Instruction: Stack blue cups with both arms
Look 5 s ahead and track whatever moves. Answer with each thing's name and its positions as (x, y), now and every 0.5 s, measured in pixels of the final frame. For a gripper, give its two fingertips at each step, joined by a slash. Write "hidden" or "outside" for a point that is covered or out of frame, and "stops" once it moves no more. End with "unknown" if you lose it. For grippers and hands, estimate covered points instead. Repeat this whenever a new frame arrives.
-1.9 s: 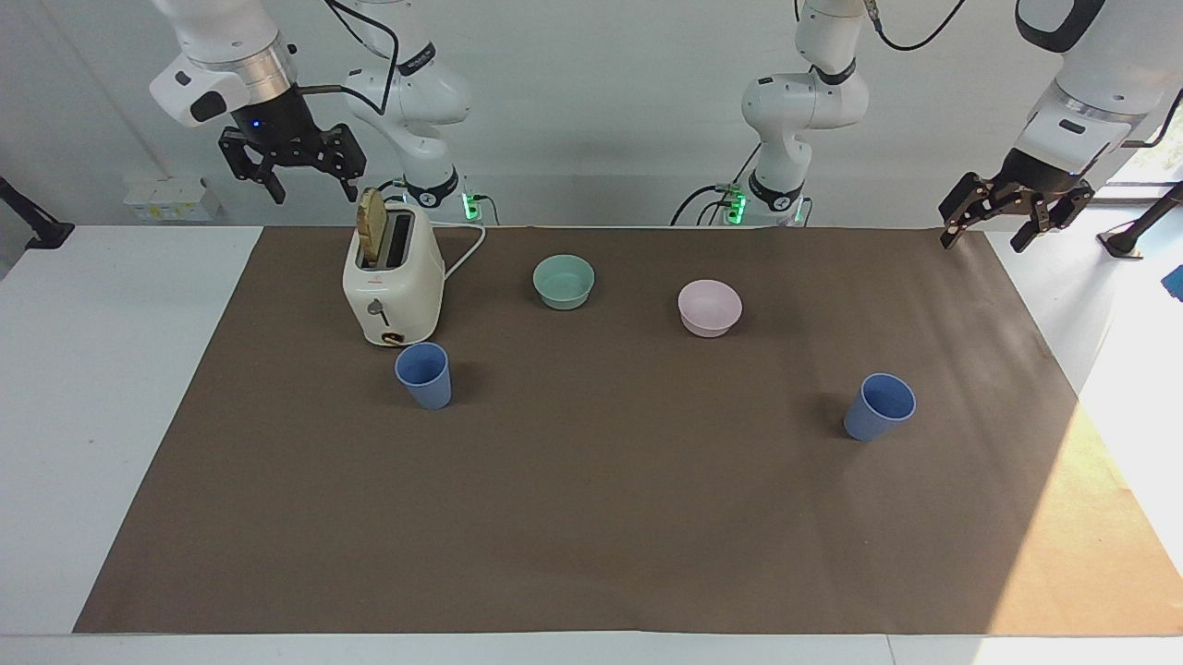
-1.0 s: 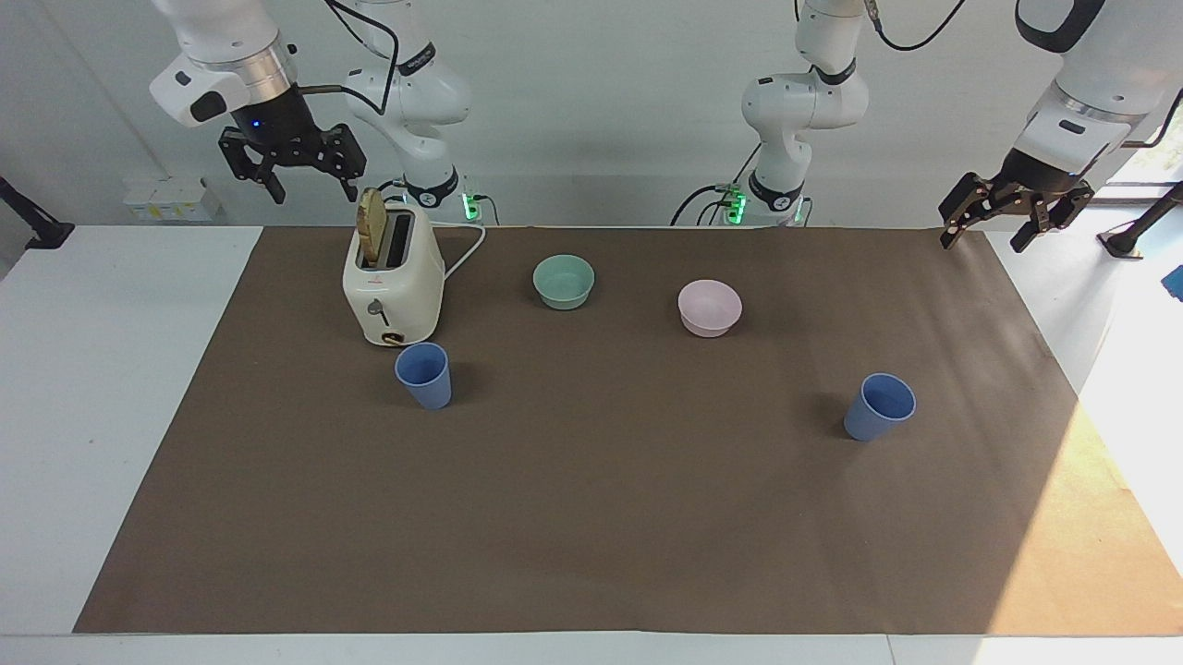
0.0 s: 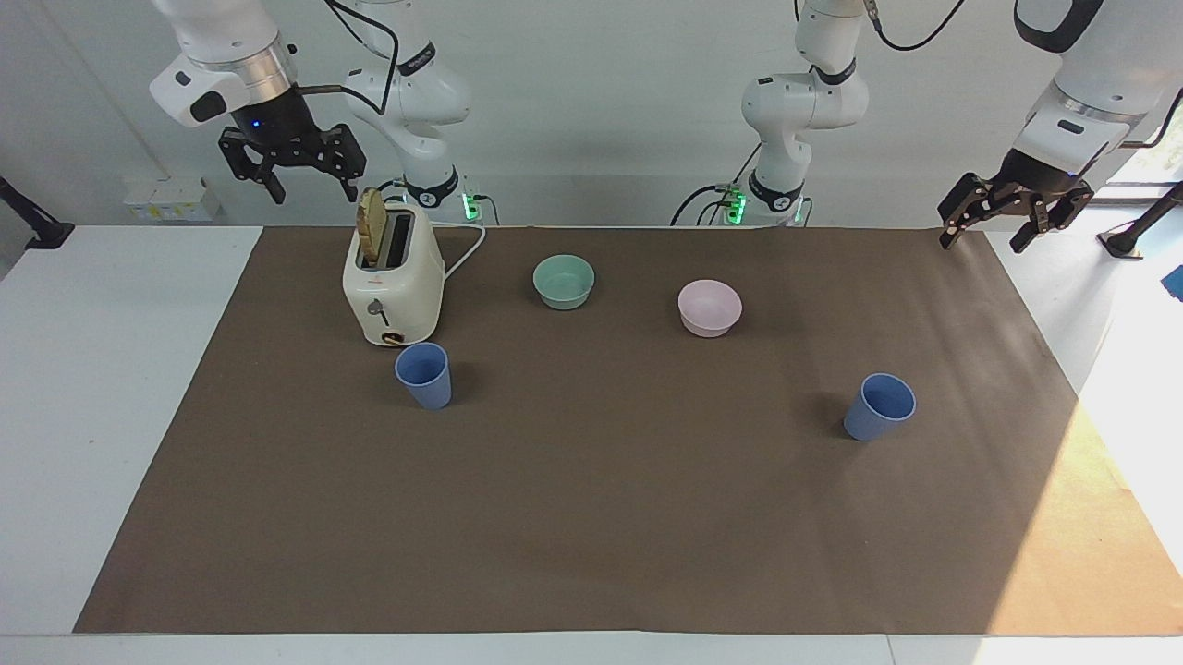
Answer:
blue cup: (880, 406) (880, 406) (880, 406) (880, 406) (875, 402) (727, 378) (656, 368) stops
left gripper: (279, 203)/(353, 199) (279, 203)/(353, 199) (279, 203)/(353, 199) (279, 203)/(353, 199) (279, 203)/(353, 199) (290, 236)/(361, 232) (320, 303)/(383, 301) (337, 349)/(397, 345) (355, 369)/(409, 366) (383, 374)/(405, 371) (398, 362)/(406, 360)
right gripper: (945, 246)/(1017, 251) (921, 325)/(989, 331) (906, 369)/(954, 375) (901, 399)/(920, 406) (897, 398)/(907, 403) (747, 371)/(755, 375) (673, 359)/(681, 363) (661, 363)/(685, 361) (751, 340)/(803, 342) (857, 304)/(922, 311) (915, 275)/(984, 281)

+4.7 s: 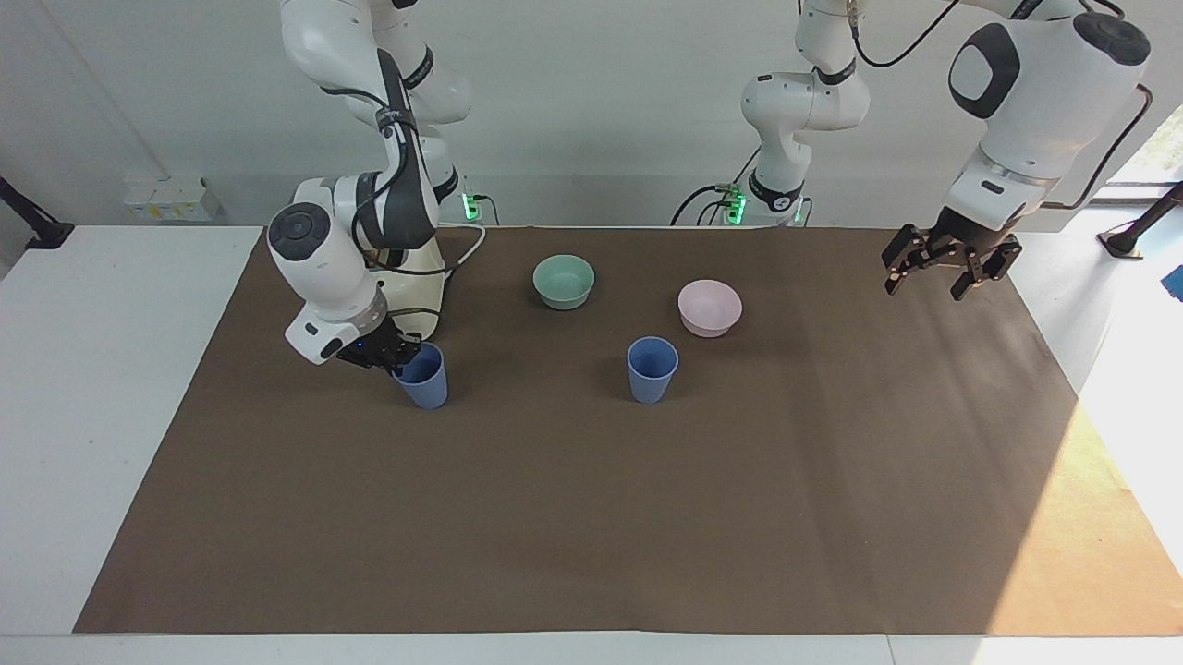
blue cup: (422, 375) (429, 358) (485, 337) (610, 318) (658, 321) (660, 336) (657, 342) (655, 351) (653, 362) stops
left gripper: (394, 373)/(401, 371) (400, 357)/(408, 355) (456, 333)/(464, 331) (581, 308)/(589, 307) (630, 311)/(637, 309) (631, 325)/(639, 323) (628, 331)/(636, 329) (615, 331)/(643, 330) (585, 328)/(638, 328) (374, 262)/(447, 261) (293, 236)/(372, 233)
right gripper: (889, 292)/(956, 299) (928, 268)/(998, 273) (949, 251)/(1021, 255) stops

